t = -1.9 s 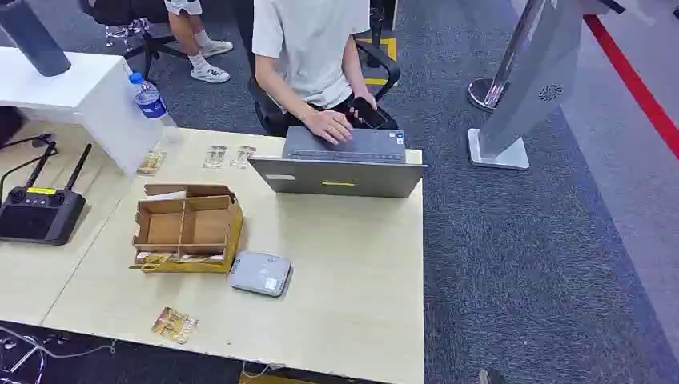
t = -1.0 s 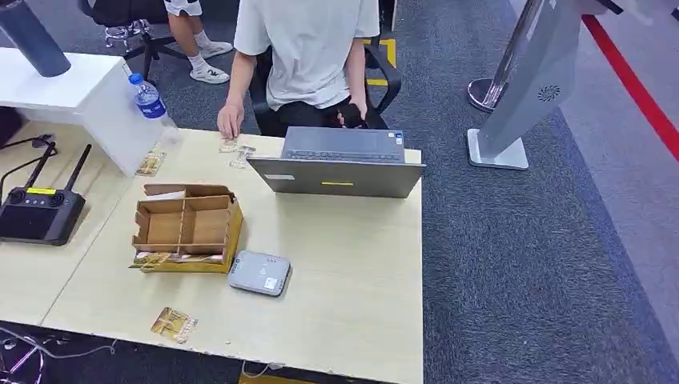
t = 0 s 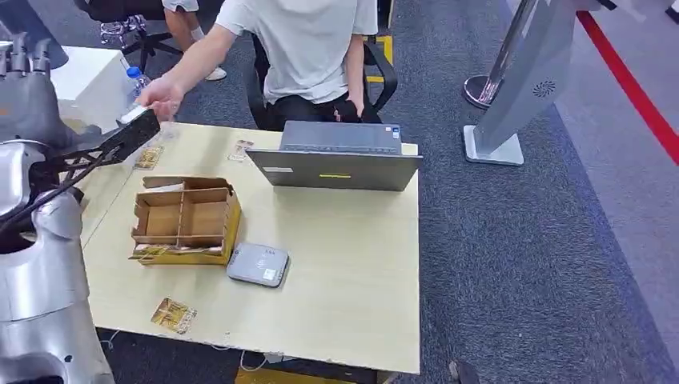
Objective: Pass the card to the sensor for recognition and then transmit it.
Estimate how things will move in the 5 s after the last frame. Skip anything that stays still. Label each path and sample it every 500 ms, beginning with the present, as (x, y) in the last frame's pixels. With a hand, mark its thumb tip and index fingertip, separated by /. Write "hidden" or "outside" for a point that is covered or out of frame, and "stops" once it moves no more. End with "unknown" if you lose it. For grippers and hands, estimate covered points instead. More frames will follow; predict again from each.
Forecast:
gold printed card: (157, 106) (135, 103) (114, 100) (181, 135) hidden hidden hidden (139, 111) (148, 115) (193, 148) (207, 146)
robot hand: (95, 129)/(45, 40) (99, 118)/(68, 62) (103, 107)/(91, 83) (179, 141)/(175, 126) (247, 209)/(248, 194) (257, 232)/(259, 217) (255, 242)/(256, 226) (164, 155)/(161, 140) (139, 134)/(122, 73) (171, 217)/(180, 146) (182, 271)/(196, 208)
human hand on the left: (147, 103)/(145, 110) (135, 100)/(131, 110) (122, 98)/(117, 109) (265, 115)/(260, 124) (295, 119)/(288, 129) (293, 121)/(286, 130) (293, 123)/(287, 132) (179, 109)/(179, 121) (143, 108)/(140, 117) (188, 135)/(178, 136) (194, 140)/(185, 141)

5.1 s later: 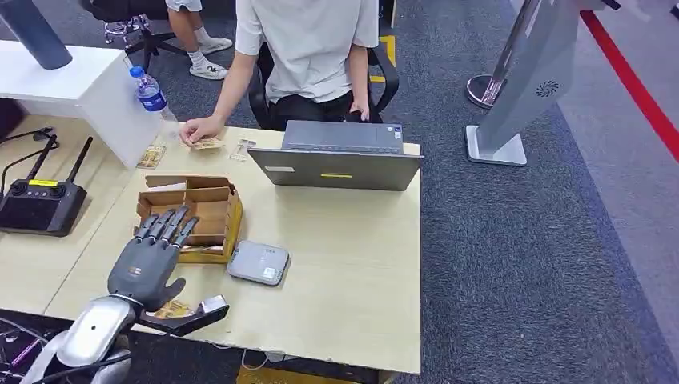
gold printed card: hidden hidden hidden hidden (176, 247) (185, 239) (187, 234) (155, 137) (178, 127) (188, 230) (173, 254)
robot hand: (182, 280)/(196, 219) (185, 276)/(185, 215) (179, 269)/(172, 207) (184, 264)/(180, 210) (188, 258)/(189, 220) (188, 247)/(188, 221) (186, 238)/(184, 223) (153, 141)/(151, 128) (165, 140)/(164, 127) (126, 226)/(72, 157) outside
human hand on the left: (193, 140)/(185, 141) (200, 145)/(192, 149) (202, 146)/(194, 151) (202, 145)/(194, 151) (201, 145)/(194, 150) (200, 142)/(193, 146) (202, 134)/(196, 141) (152, 85)/(159, 129) (176, 121)/(164, 120) (188, 221)/(175, 225) (192, 246)/(187, 262)

